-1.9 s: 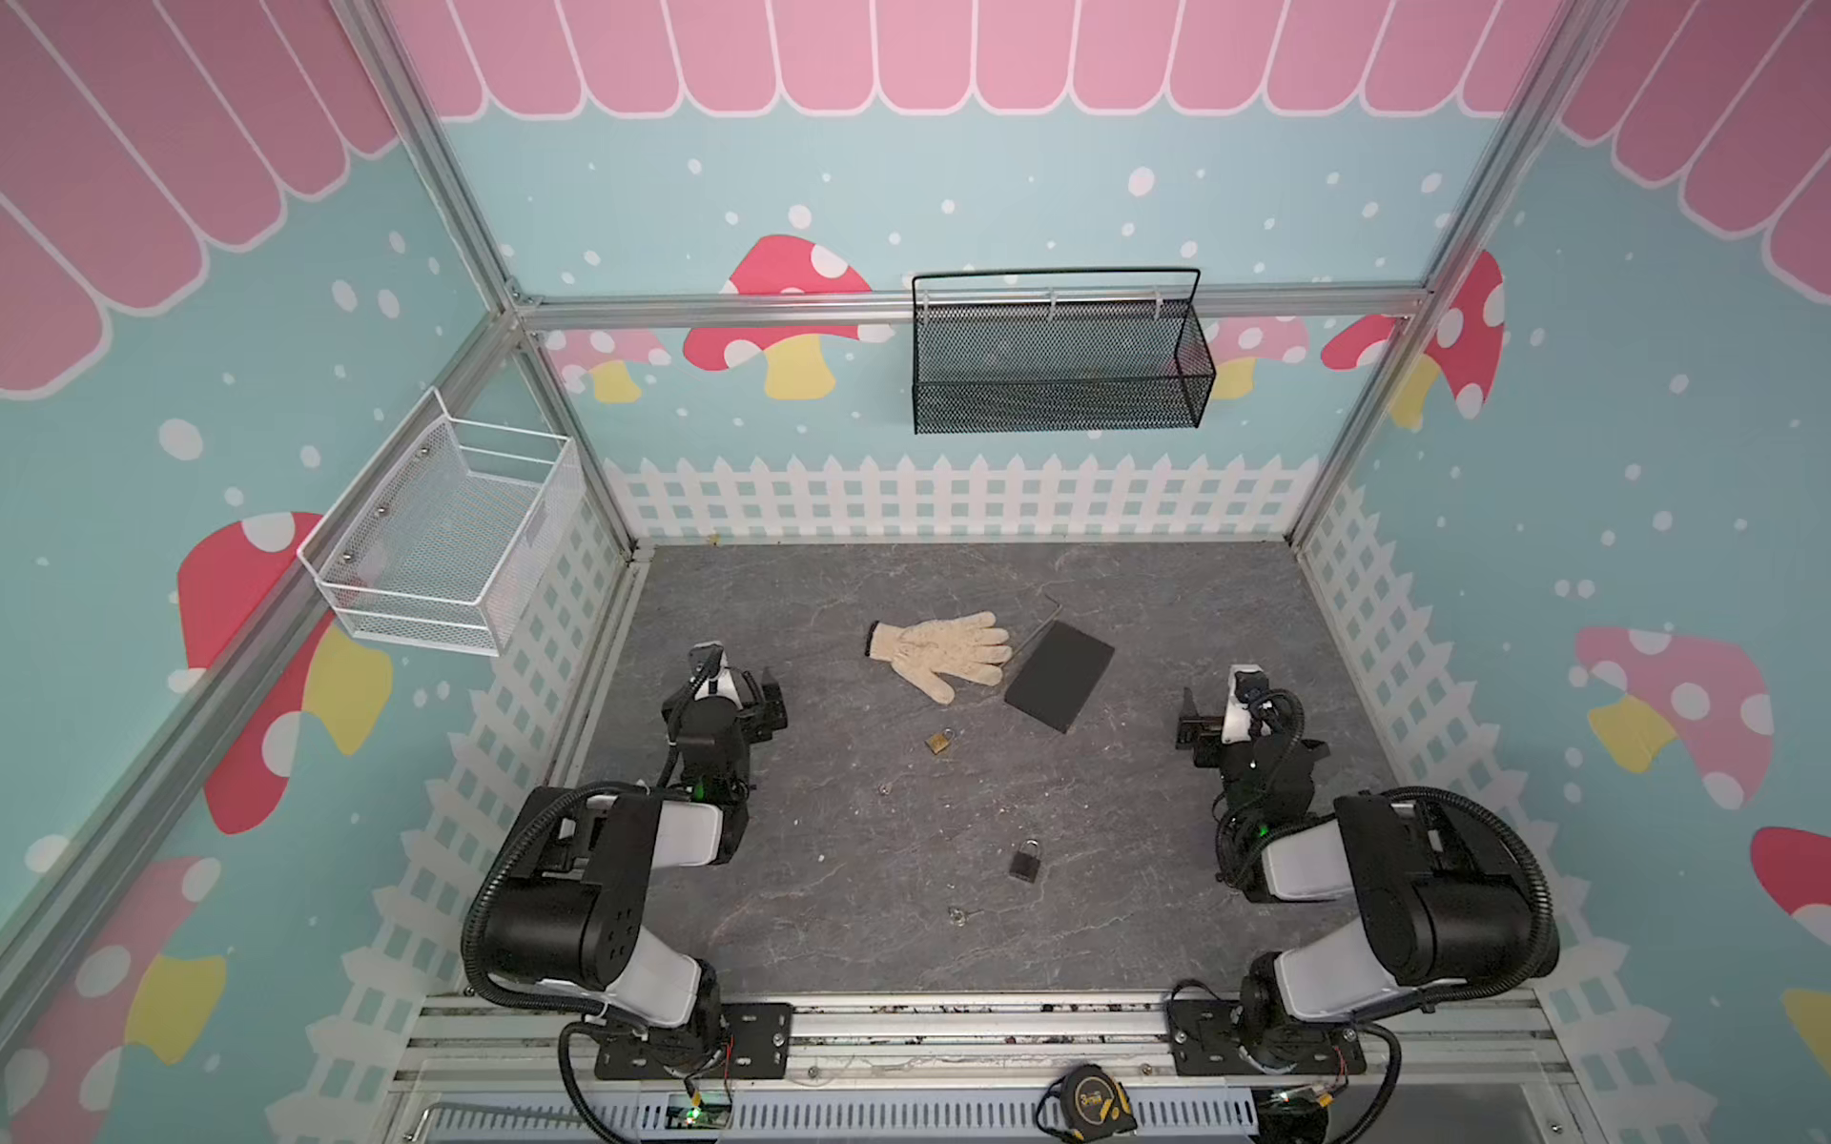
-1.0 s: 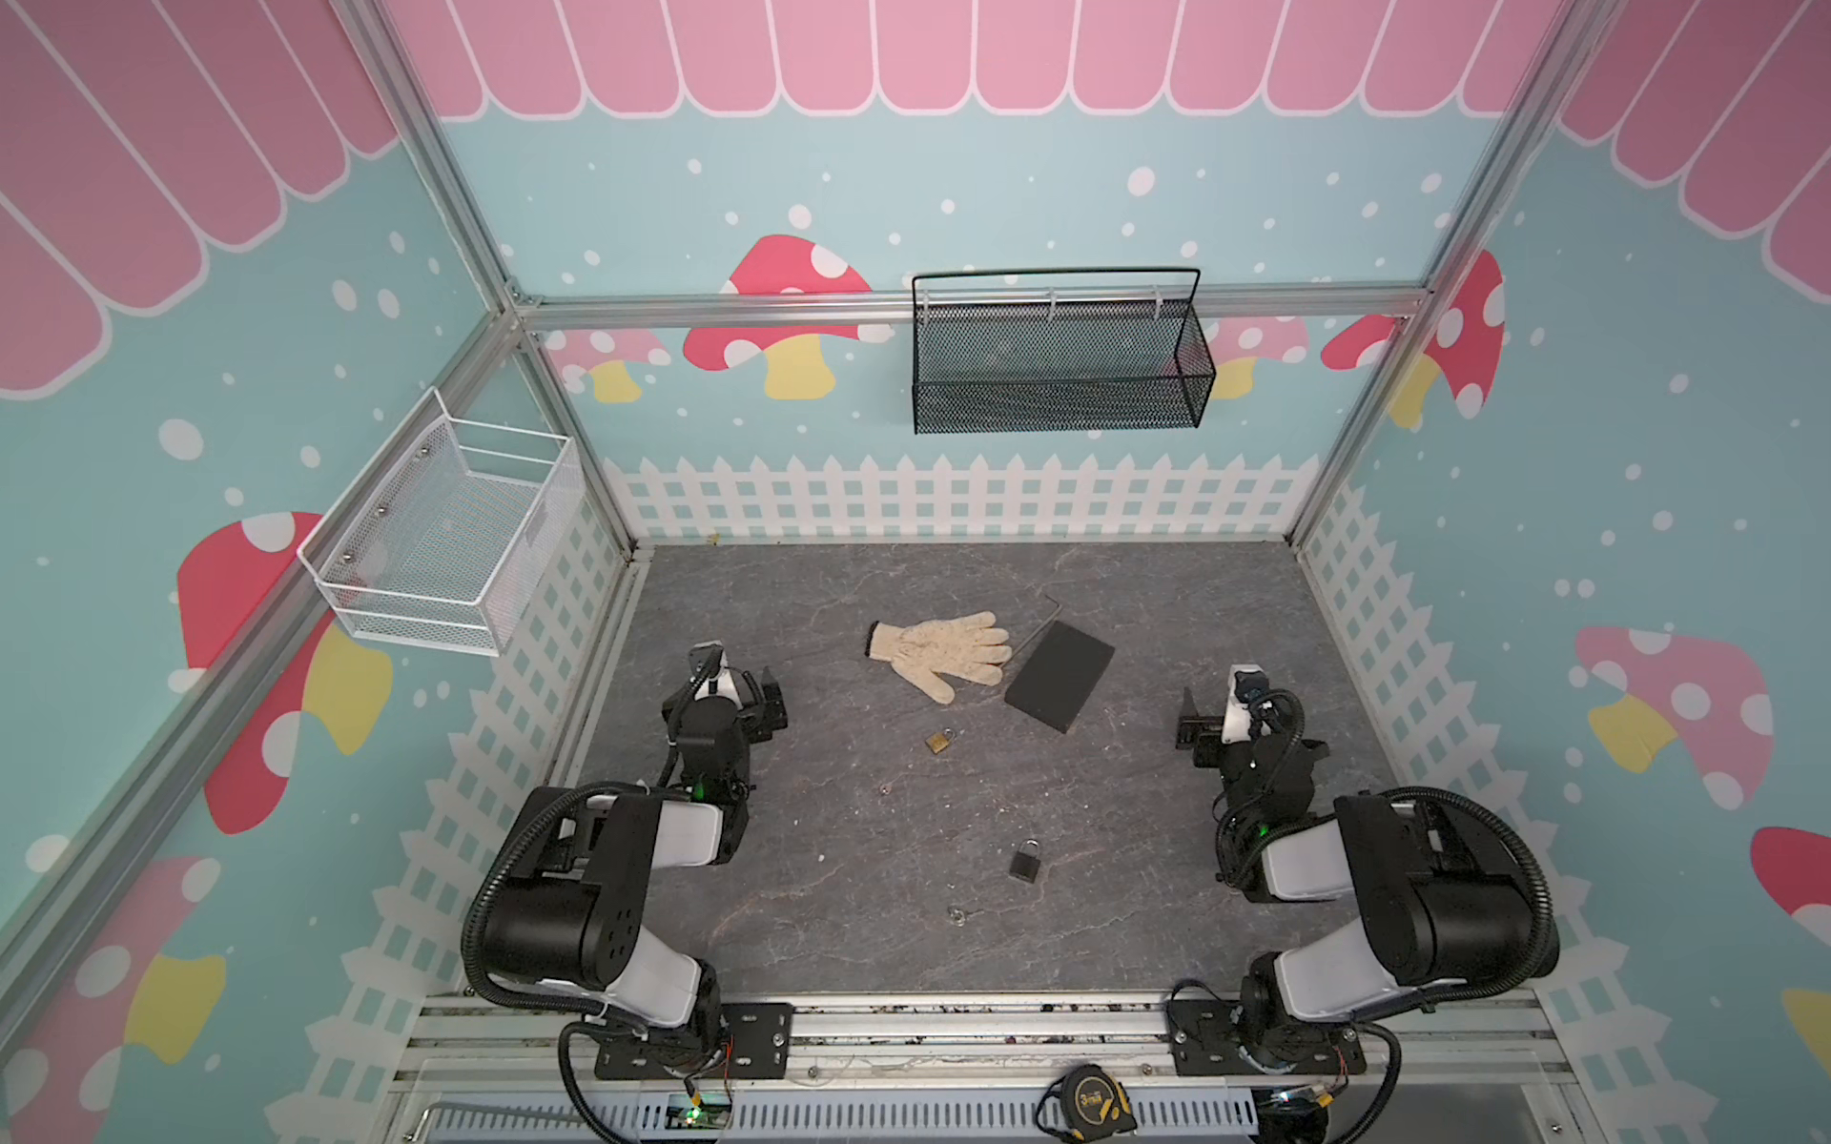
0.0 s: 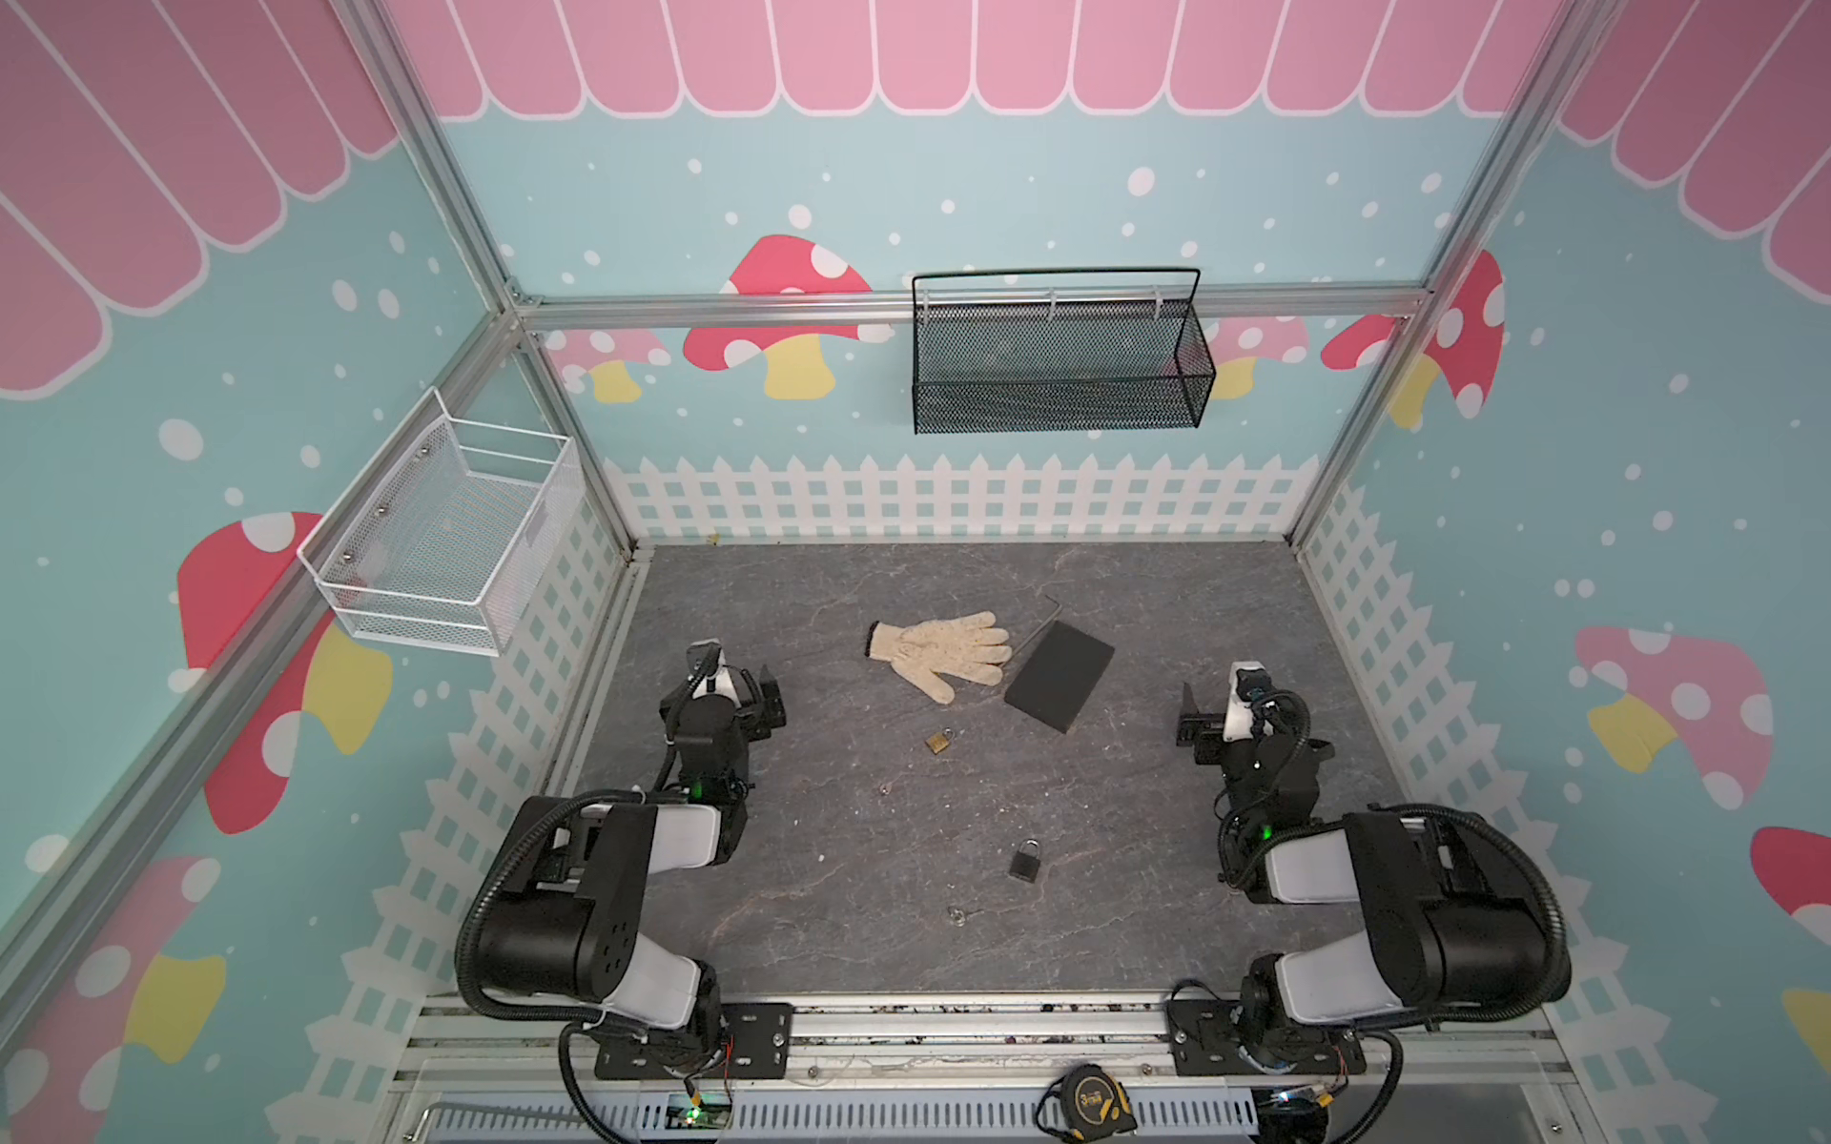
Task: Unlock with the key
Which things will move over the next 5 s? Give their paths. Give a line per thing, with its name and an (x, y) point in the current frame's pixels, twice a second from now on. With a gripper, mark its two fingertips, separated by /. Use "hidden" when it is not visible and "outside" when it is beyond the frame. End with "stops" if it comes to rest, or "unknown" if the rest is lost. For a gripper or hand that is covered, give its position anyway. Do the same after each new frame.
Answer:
robot's left gripper: (692, 680)/(762, 668) (665, 662)/(741, 644) (663, 700)/(724, 662) (719, 736)/(775, 704) (790, 788)/(849, 769) (813, 813)/(877, 798) (803, 816)/(871, 799) (789, 816)/(859, 799) (767, 808)/(838, 786) stops
robot's right gripper: (1189, 685)/(1260, 688) (1213, 640)/(1280, 659) (1185, 673)/(1236, 702) (1126, 702)/(1178, 721) (1013, 777)/(1065, 769) (956, 893)/(1006, 863) (939, 973)/(988, 933) (929, 968)/(981, 930) (895, 940)/(948, 897) (911, 927)/(965, 877) (927, 907)/(974, 874)

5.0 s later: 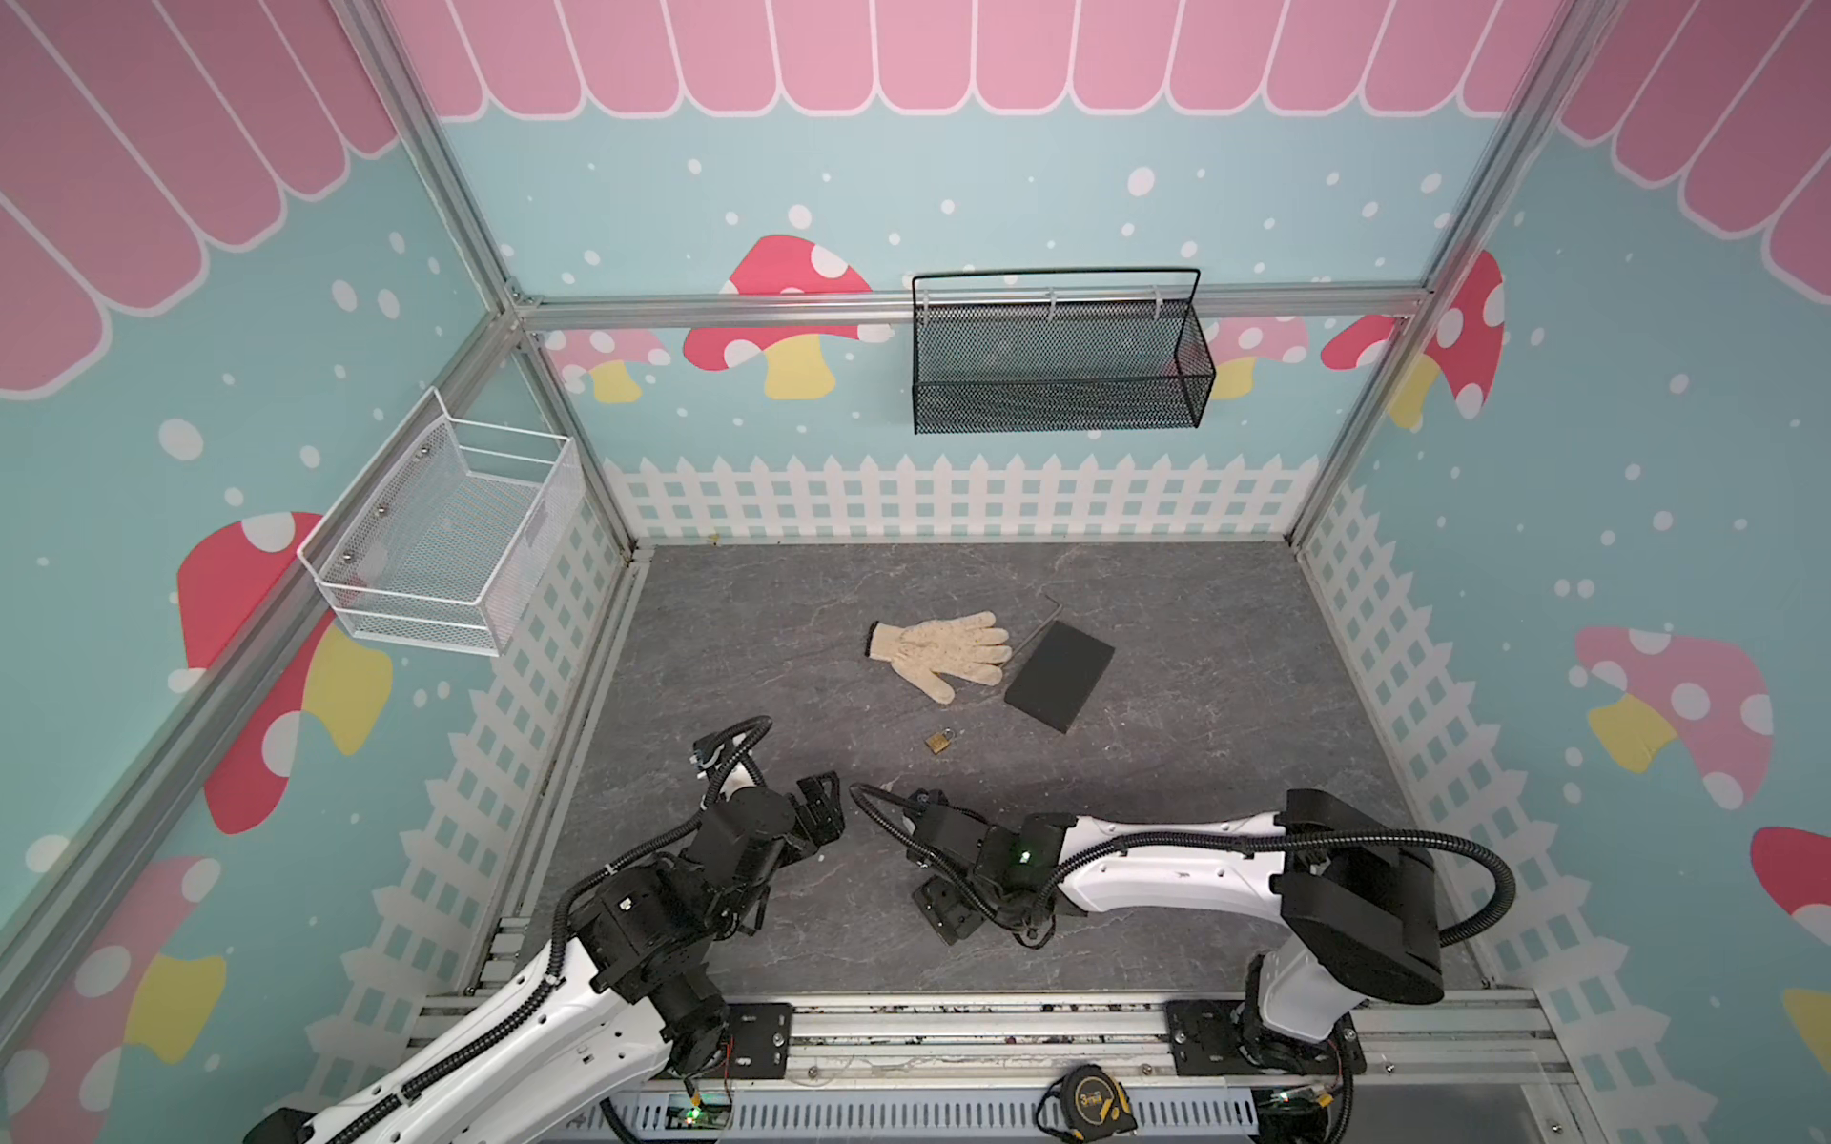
small silver key: (961, 915) hidden hidden hidden (953, 895) (948, 837) (956, 789) (953, 765) (947, 761) (947, 761) (949, 742)
robot's left gripper: (764, 805)/(832, 779) (767, 808)/(834, 781) (773, 806)/(839, 779) (774, 808)/(840, 781) (783, 804)/(847, 778) (828, 785)/(883, 763) (892, 760)/(940, 746) (918, 744)/(950, 729) (931, 739)/(945, 732) (940, 735)/(941, 735) (947, 729)/(947, 729)
robot's right gripper: (927, 907)/(974, 874) (941, 907)/(978, 879) (954, 911)/(979, 891) (963, 905)/(968, 900) (969, 897)/(969, 897) (972, 846)/(972, 846) (978, 787)/(978, 787) (952, 770)/(952, 770) stops

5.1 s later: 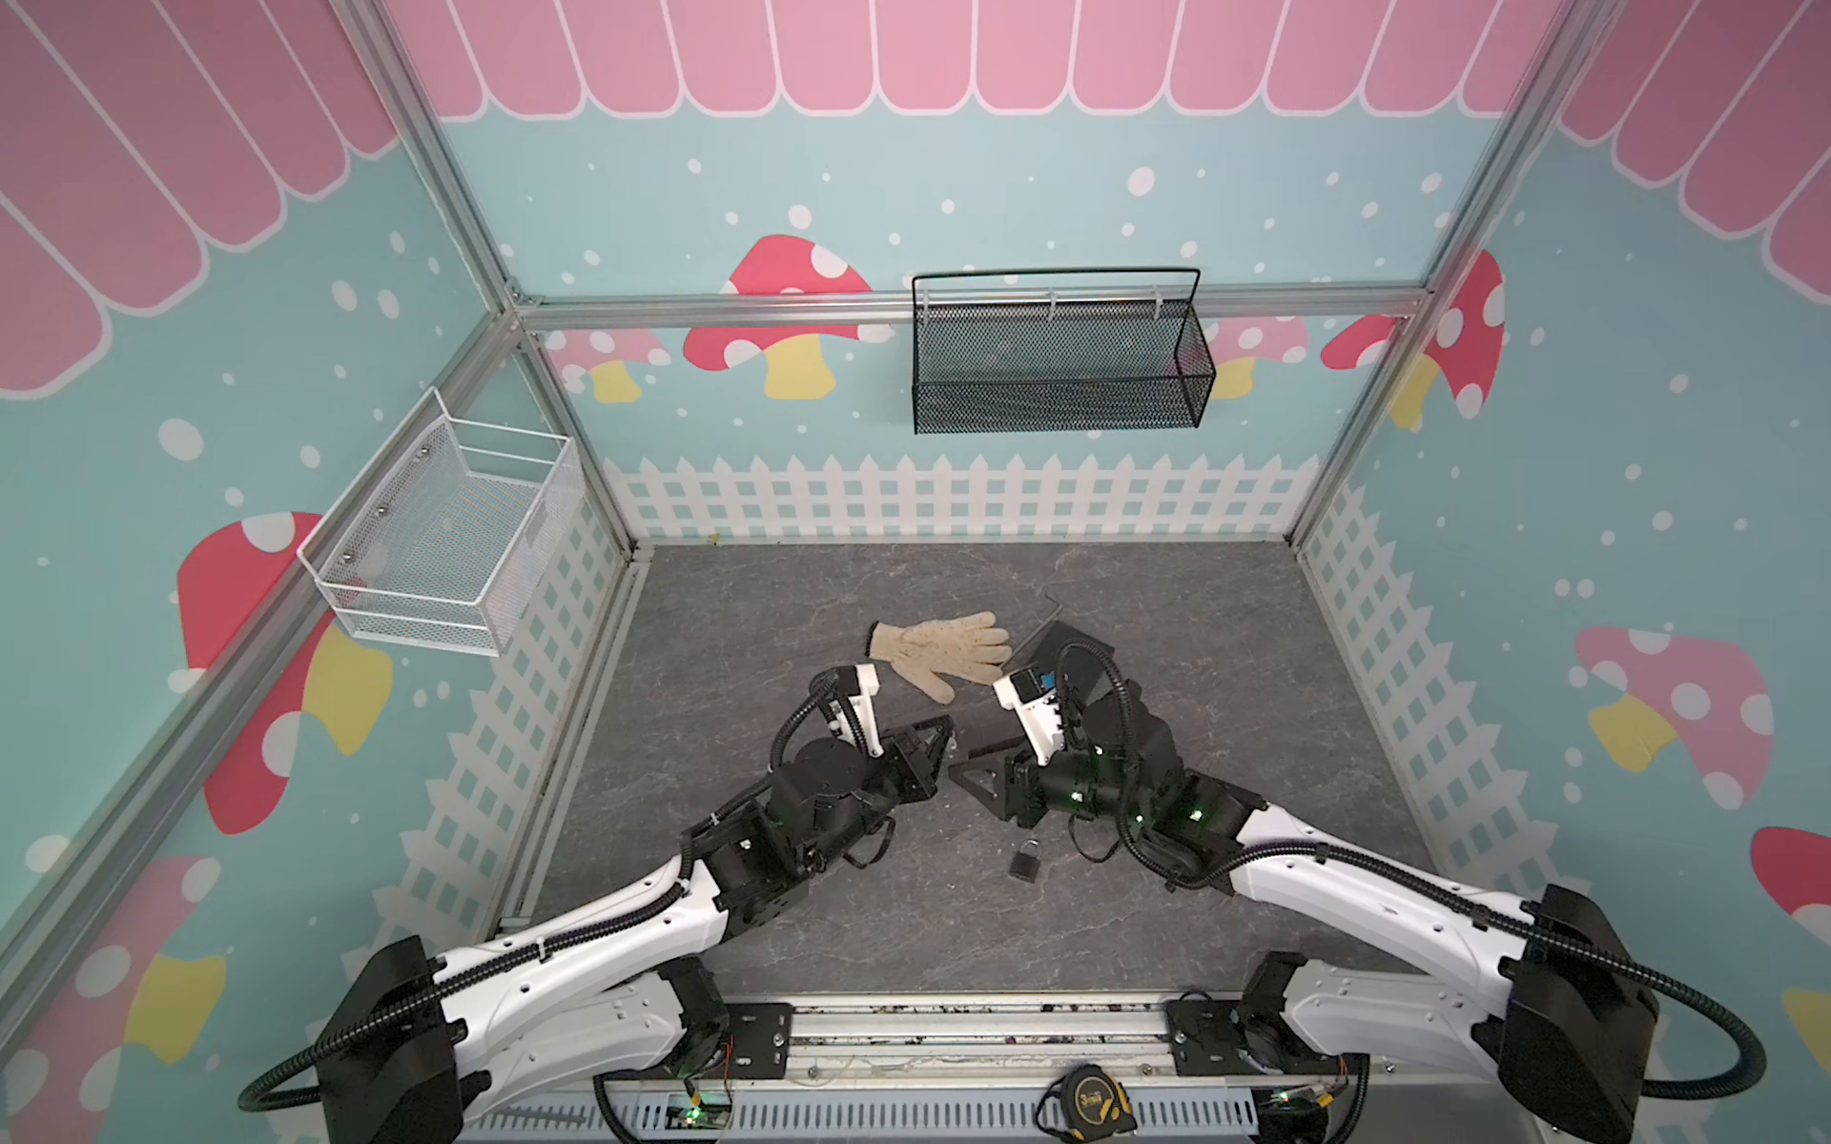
small silver key: (950, 738) (970, 724) (984, 721) (989, 721) (990, 721) (990, 721) (1017, 707) (1063, 742) (1087, 795) hidden hidden
robot's left gripper: (949, 721)/(949, 721) (968, 695)/(969, 695) (991, 695)/(991, 695) (997, 694)/(997, 694) (999, 695)/(999, 695) (1000, 695)/(1000, 695) (971, 679)/(1001, 696) (959, 767)/(1008, 776) (1003, 840)/(1059, 859) (1004, 853)/(1056, 871) (1008, 858)/(1050, 871)
robot's right gripper: (951, 771)/(968, 762) (984, 746)/(993, 737) (984, 736)/(986, 729) (984, 732)/(984, 728) (985, 729)/(984, 725) (984, 727)/(983, 726) (1011, 714)/(1011, 714) (1064, 755)/(1064, 755) (1087, 807)/(1088, 807) stops

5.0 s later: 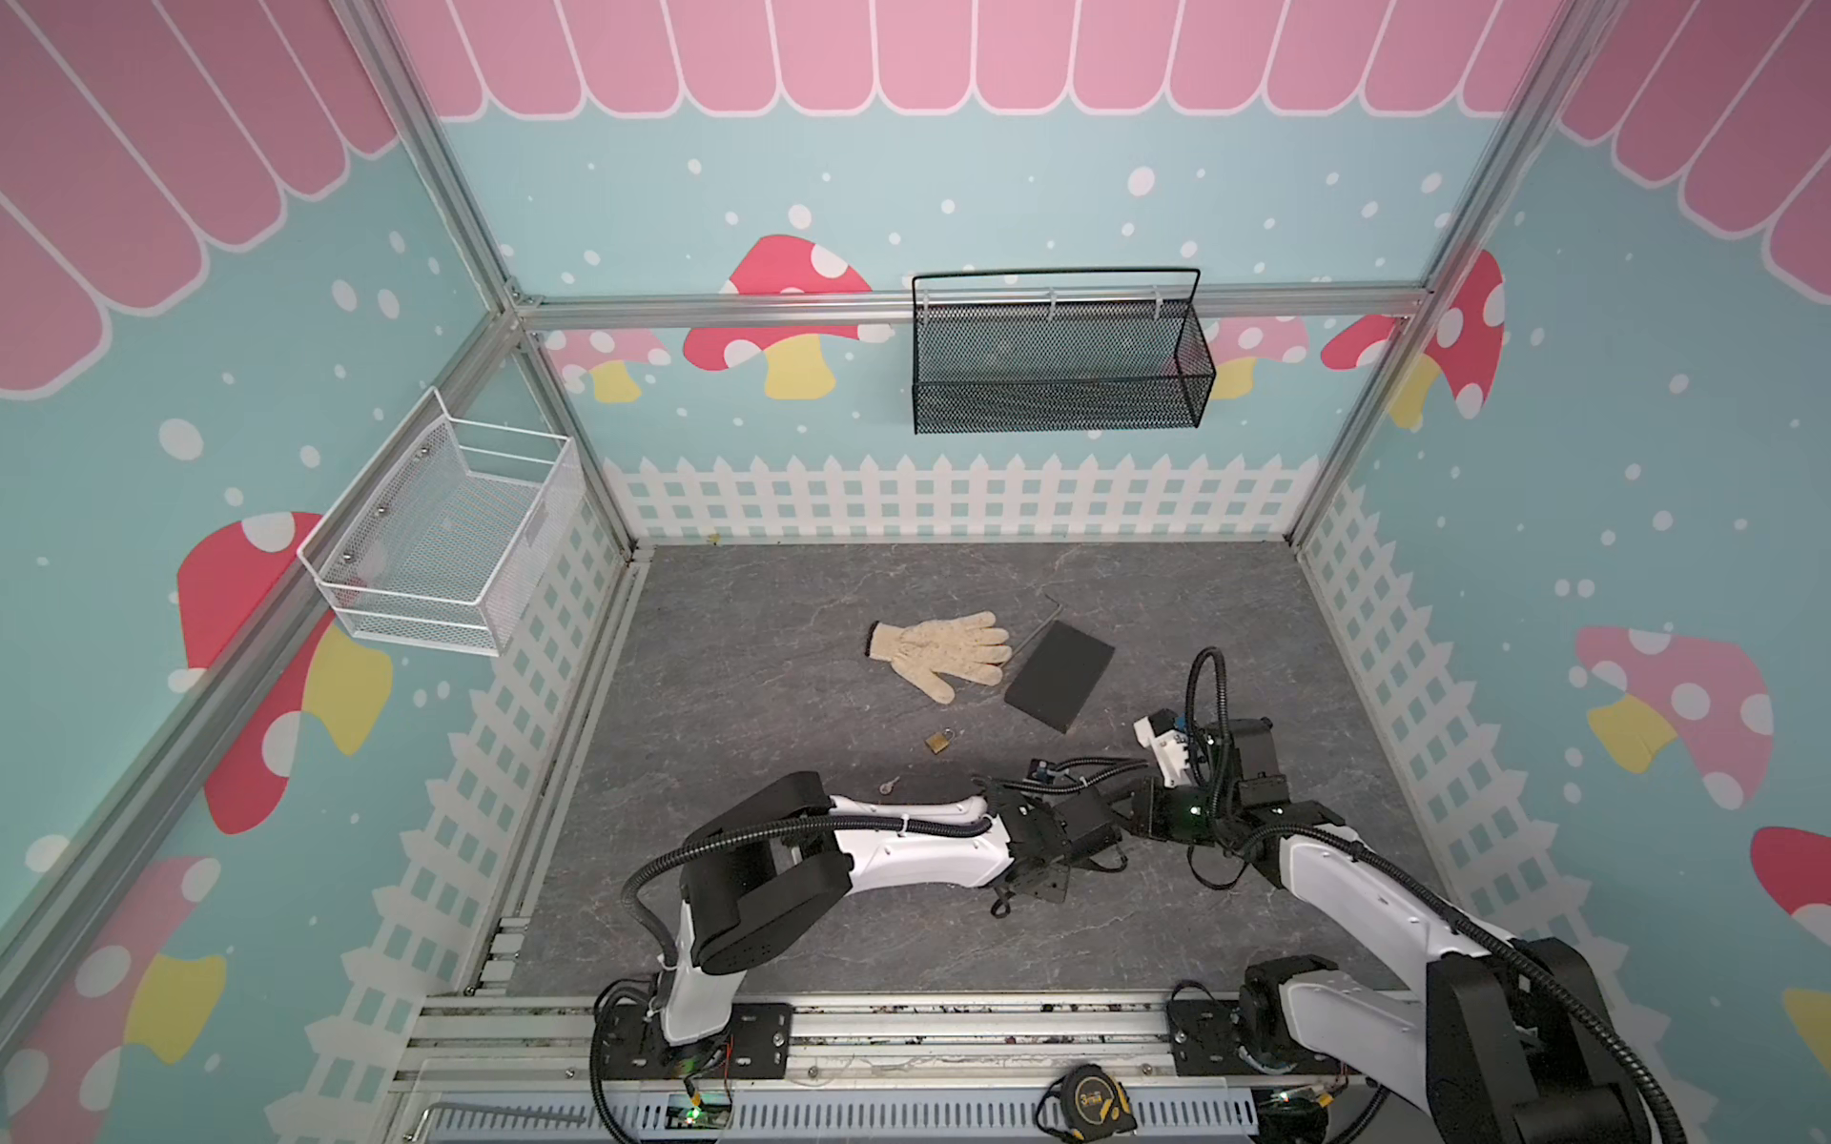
small silver key: hidden hidden hidden hidden (1090, 789) (1060, 799) (1014, 803) (1002, 802) (1000, 799) (998, 798) hidden
robot's left gripper: (1008, 858)/(1050, 871) (993, 856)/(1028, 865) (995, 860)/(1027, 868) (1005, 861)/(1027, 866) (996, 854)/(1015, 858) (975, 769)/(994, 766) (978, 749)/(996, 744) stops
robot's right gripper: (1096, 807)/(1097, 807) (1092, 809)/(1092, 809) (1089, 804)/(1089, 804) (1089, 803)/(1089, 803) (1089, 800)/(1089, 801) (1070, 806)/(1071, 806) (1007, 824)/(1007, 824) (994, 795)/(994, 796) stops

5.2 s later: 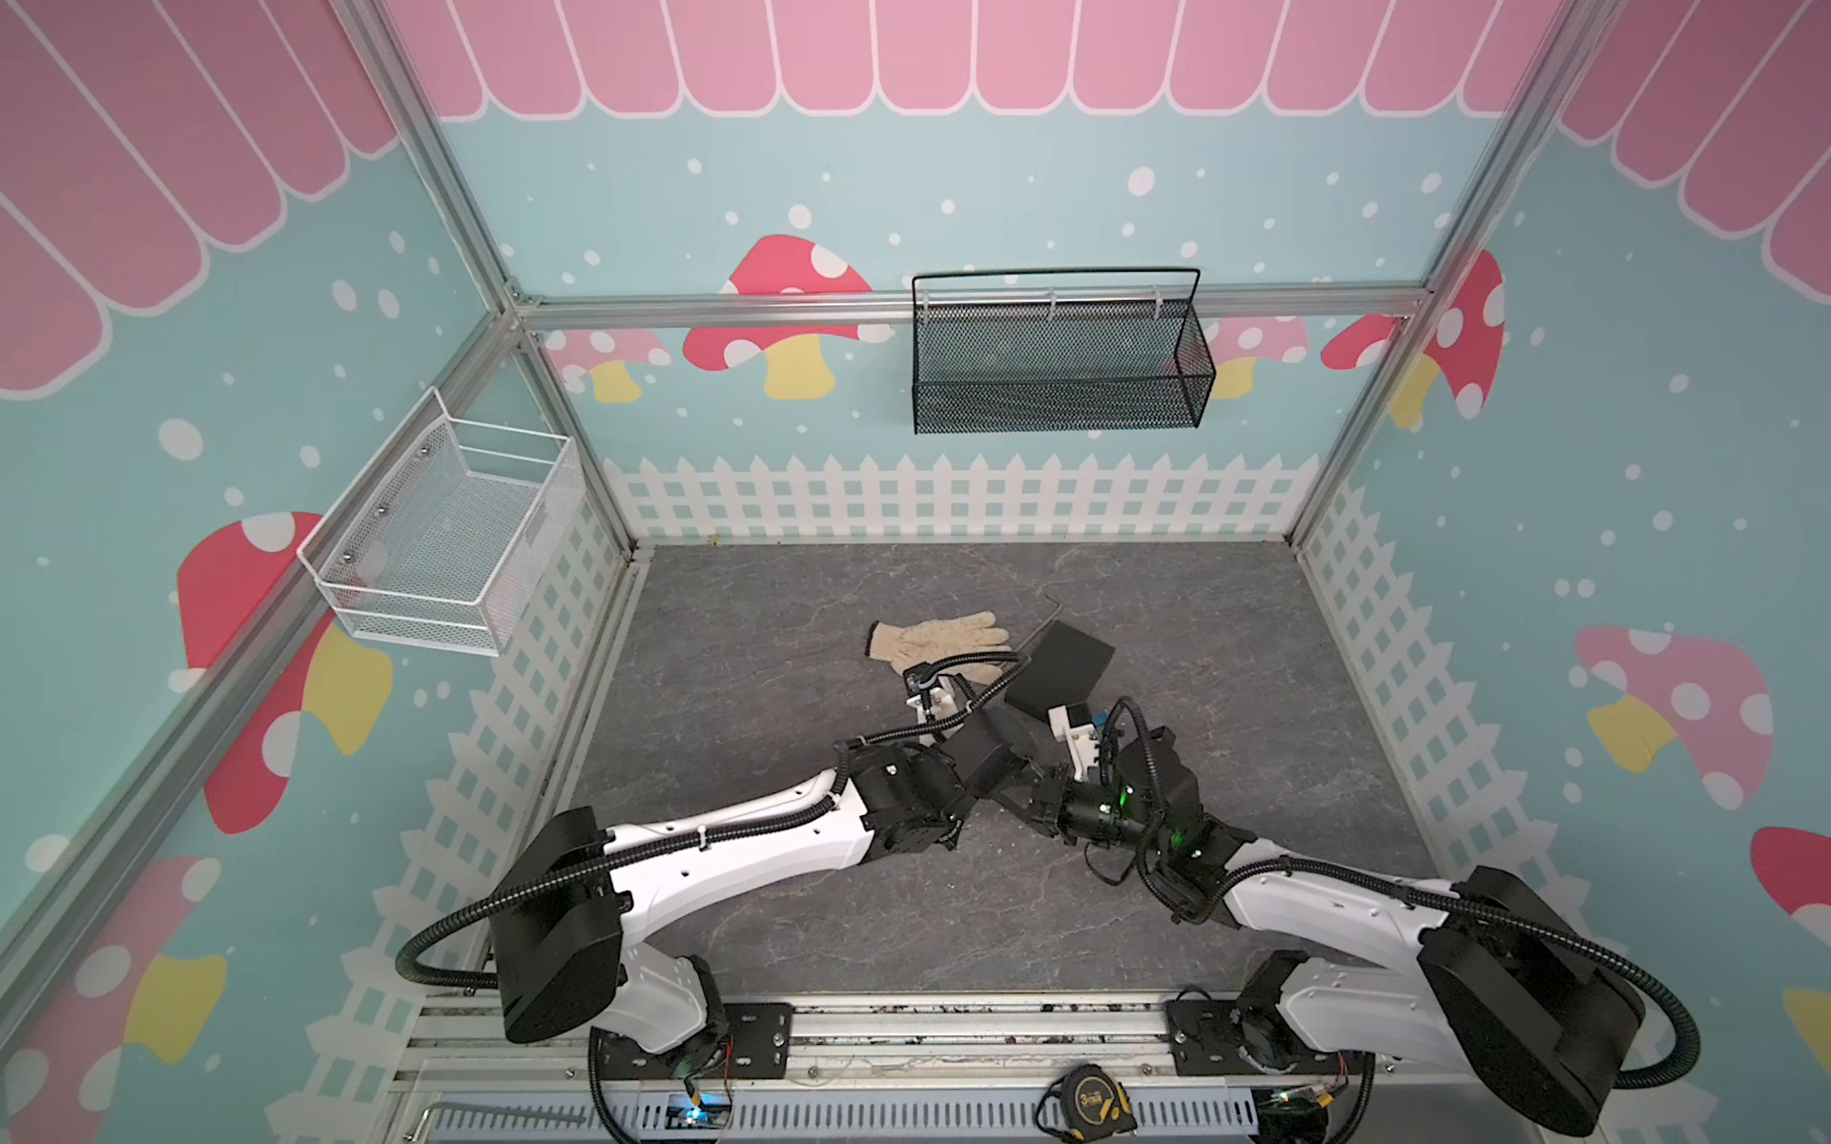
robot's left gripper: (971, 745)/(989, 739) (963, 746)/(980, 739) (956, 745)/(973, 738) (951, 753)/(968, 745) (948, 755)/(964, 747) (949, 755)/(965, 746) (947, 757)/(963, 748) (936, 762)/(952, 752) (932, 767)/(948, 757) (943, 774)/(957, 764) (930, 756)/(945, 746)

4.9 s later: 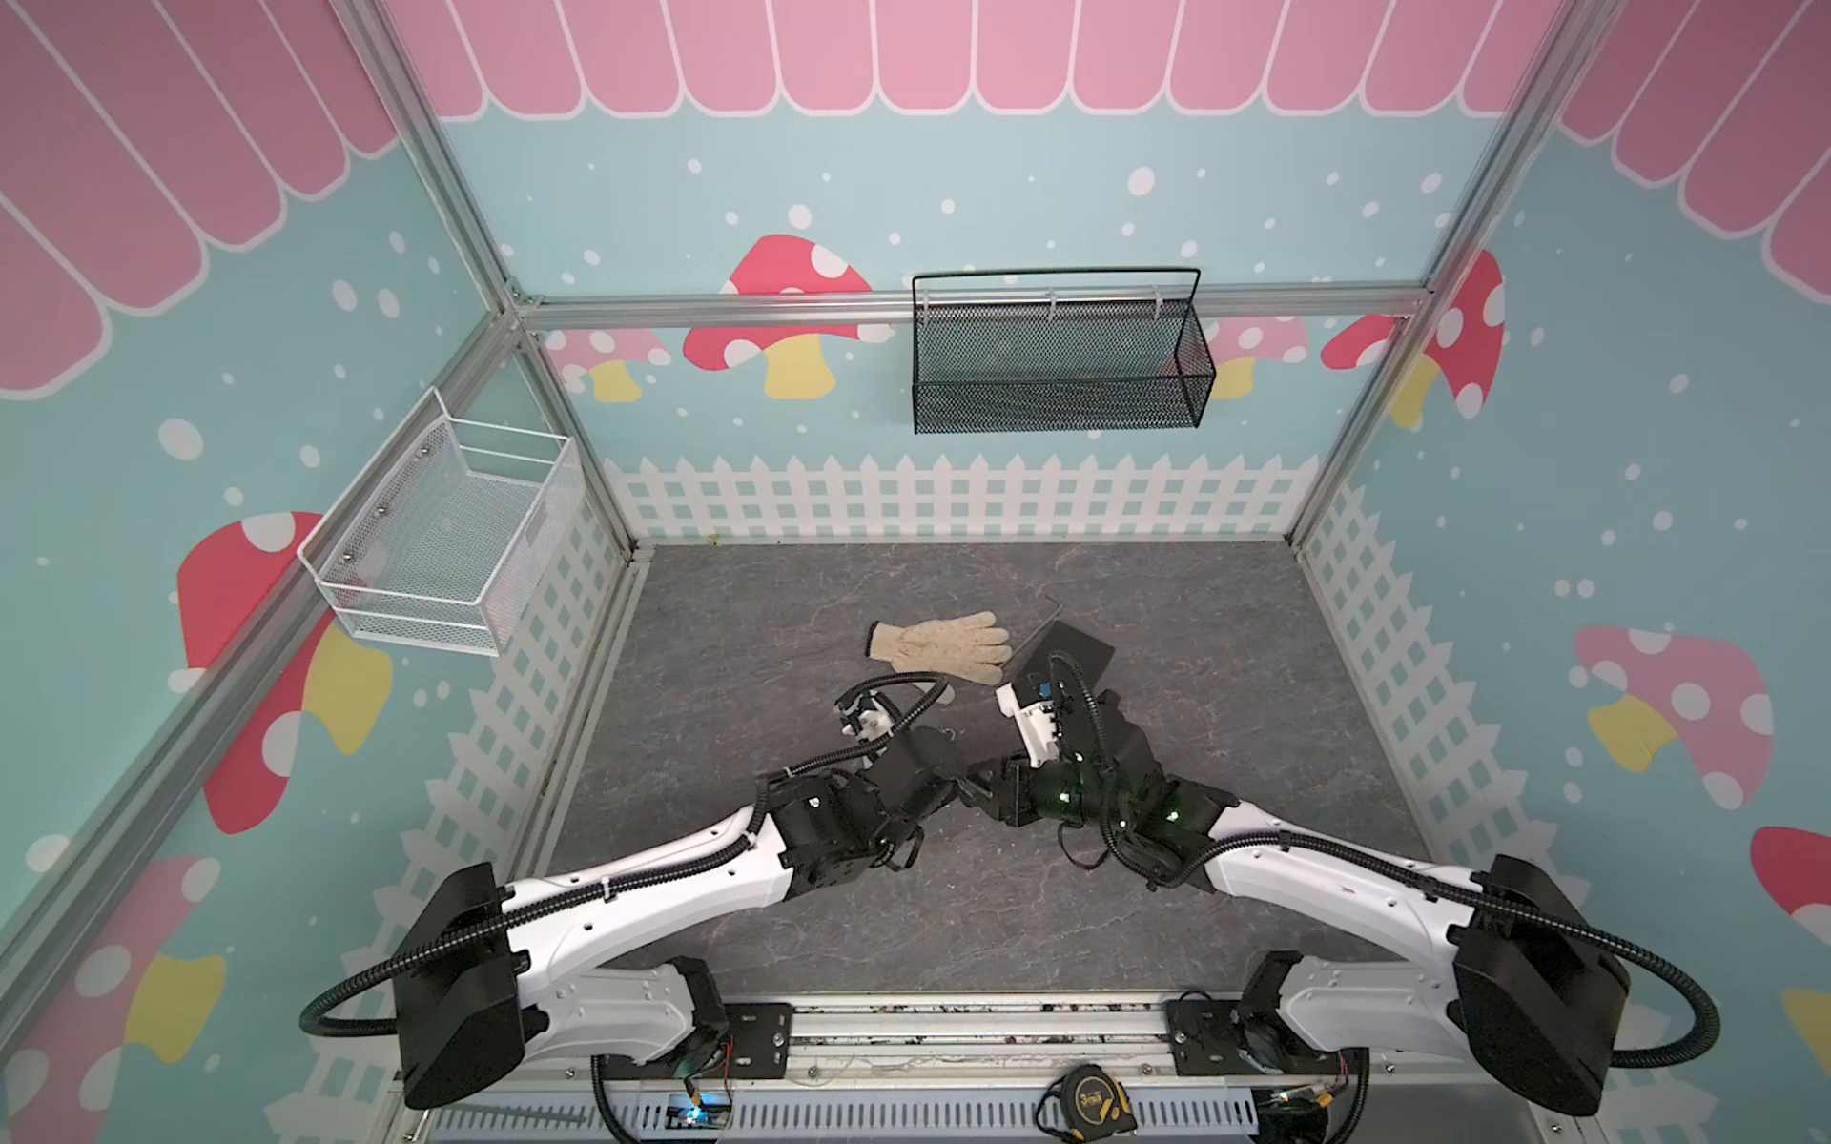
robot's left gripper: (934, 760)/(949, 750) (923, 748)/(937, 738) (923, 746)/(937, 736) (925, 746)/(940, 736) (929, 751)/(943, 741) (919, 740)/(933, 730) (905, 727)/(919, 718) (912, 725)/(926, 715) stops
robot's right gripper: (953, 777)/(966, 776) (955, 773)/(962, 772) (946, 770)/(950, 769) (949, 769)/(949, 769) (949, 771)/(949, 771) (947, 768)/(951, 766) (946, 760)/(955, 759) (934, 749)/(943, 749) stops

